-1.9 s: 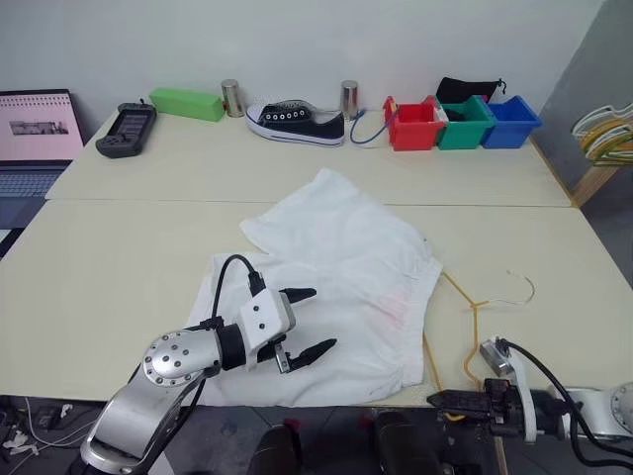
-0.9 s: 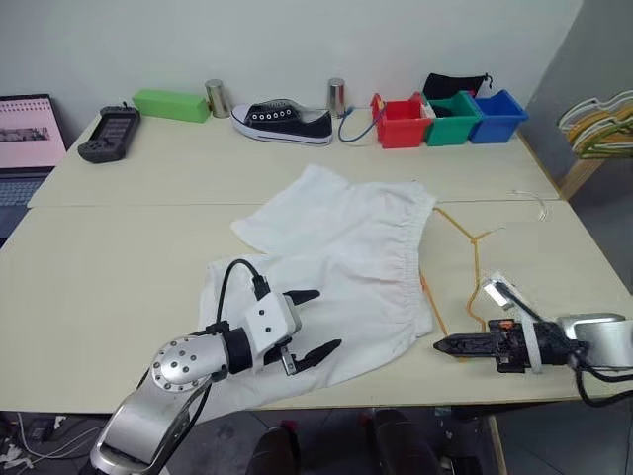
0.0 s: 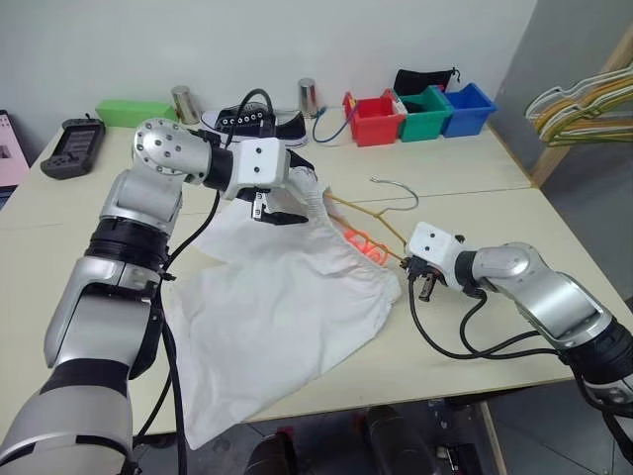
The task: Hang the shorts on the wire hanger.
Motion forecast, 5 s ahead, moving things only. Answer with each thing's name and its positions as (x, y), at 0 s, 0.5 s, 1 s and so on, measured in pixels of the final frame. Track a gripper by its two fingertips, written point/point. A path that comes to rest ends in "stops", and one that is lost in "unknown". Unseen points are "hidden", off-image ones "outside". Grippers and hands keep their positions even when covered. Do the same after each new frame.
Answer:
white shorts with orange drawstring: (279, 302) (258, 311) (252, 312) (248, 316) (243, 323) (245, 320) (246, 318) (249, 318) (292, 309) (304, 308) (306, 310)
yellow wire hanger: (367, 224) (354, 223) (348, 220) (340, 219) (324, 224) (317, 210) (316, 206) (317, 207) (321, 223) (321, 234) (323, 242)
left gripper: (315, 169)/(309, 220) (315, 197)/(303, 227) (304, 200)/(297, 215) (291, 210)/(288, 219) (270, 230)/(272, 241) (261, 232)/(265, 243) (261, 230)/(265, 240) (261, 230)/(265, 241) (261, 251)/(265, 262) stops
right gripper: (401, 261)/(403, 265) (403, 248)/(404, 253) (400, 243)/(401, 248) (404, 245)/(400, 253) (415, 256)/(399, 273) (356, 280)/(352, 289) (338, 278)/(340, 282) (346, 275)/(348, 279) (383, 241)/(385, 246) (393, 235)/(393, 241) (399, 239)/(396, 246)

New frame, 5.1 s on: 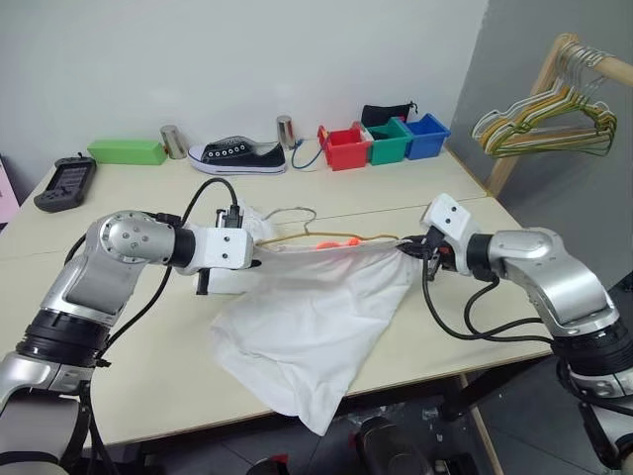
white shorts with orange drawstring: (307, 311) (329, 291) (351, 272) (362, 266) stops
yellow wire hanger: (323, 243) (329, 234) (334, 225) (346, 219) (364, 217) (366, 216) (366, 217) (368, 221) (367, 220) (367, 220) (368, 212)
left gripper: (259, 253)/(262, 263) (279, 243)/(280, 252) (298, 232)/(298, 241) (308, 227)/(308, 236) (315, 227)/(315, 236) (312, 226)/(312, 235) (311, 224)/(311, 233) (312, 225)/(311, 234) (311, 224)/(310, 233) (311, 223)/(310, 232) (308, 201)/(314, 235)
right gripper: (401, 239)/(397, 247) (383, 224)/(381, 233) (365, 209)/(365, 218) (376, 209)/(372, 235) (404, 216)/(395, 249) (404, 216)/(400, 245) (407, 216)/(402, 247) (415, 212)/(408, 250) (417, 220)/(412, 241) (418, 227)/(416, 234) (417, 229)/(415, 237)

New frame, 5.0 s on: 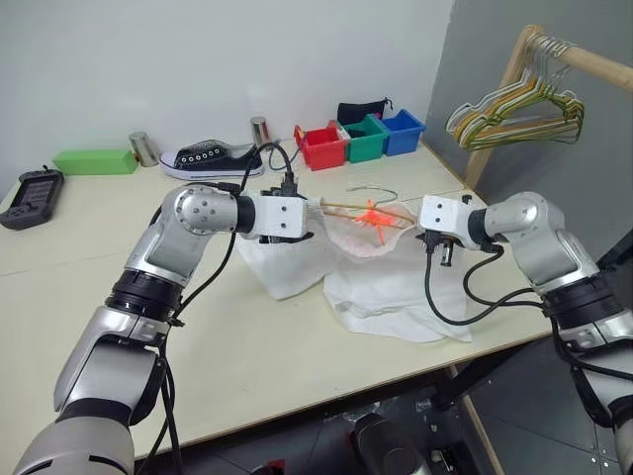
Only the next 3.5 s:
white shorts with orange drawstring: (360, 270) (354, 258) (408, 253) (489, 249) (527, 243) (559, 238) (560, 239) (542, 253)
yellow wire hanger: (368, 212) (381, 206) (479, 213) (576, 185) hidden hidden hidden hidden
left gripper: (308, 201)/(314, 235) (305, 143)/(315, 199) (358, 178)/(377, 229) (456, 151)/(483, 207) (467, 130)/(500, 184) (477, 111)/(514, 166) (474, 112)/(511, 167) (470, 112)/(505, 168)
right gripper: (417, 229)/(415, 237) (416, 249)/(414, 255) (466, 282)/(465, 288) (546, 262)/(544, 269) (575, 249)/(573, 255) (601, 240)/(599, 246) (601, 226)/(598, 232) (628, 186)/(584, 188)

